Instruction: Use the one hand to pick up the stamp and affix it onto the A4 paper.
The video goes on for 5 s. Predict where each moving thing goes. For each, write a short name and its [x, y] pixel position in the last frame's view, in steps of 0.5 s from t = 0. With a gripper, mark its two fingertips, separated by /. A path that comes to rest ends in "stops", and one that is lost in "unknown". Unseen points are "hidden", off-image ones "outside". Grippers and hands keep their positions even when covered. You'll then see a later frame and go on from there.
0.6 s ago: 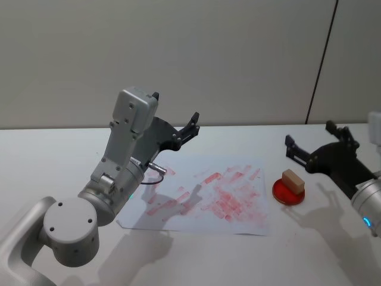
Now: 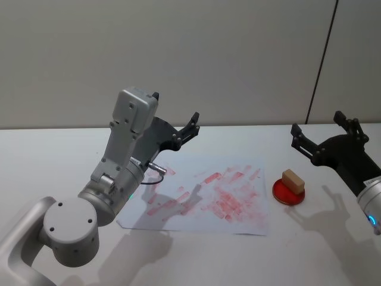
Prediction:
wooden block stamp: [293, 182] [293, 182] [293, 182] [293, 182] [293, 182] [293, 182] [293, 182] [292, 180] [289, 173] [275, 163] [253, 166]
robot's right gripper: [296, 128]/[336, 116] [296, 128]/[336, 115] [298, 133]/[338, 120] [310, 159]/[349, 148] [299, 175]/[336, 162] [286, 180]/[320, 166] [280, 182]/[310, 169] [284, 179]/[300, 172] [287, 177]/[294, 174] [270, 157]/[278, 153] [243, 162]/[250, 158]

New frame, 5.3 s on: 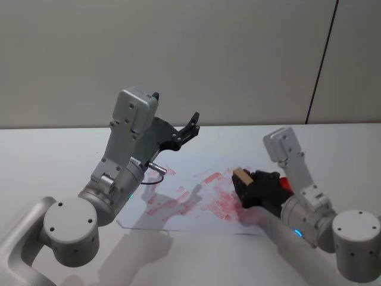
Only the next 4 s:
wooden block stamp: [243, 180] [242, 196] [254, 179] [266, 161] [282, 150] [296, 163] [295, 171] [292, 179] [291, 180]
robot's right gripper: [237, 177]/[243, 173] [236, 195]/[242, 191] [238, 193]/[245, 189] [241, 158]/[249, 154] [274, 147]/[282, 144] [290, 161]/[298, 158] [289, 170]/[296, 167] [282, 174]/[296, 167] [274, 179]/[302, 165]

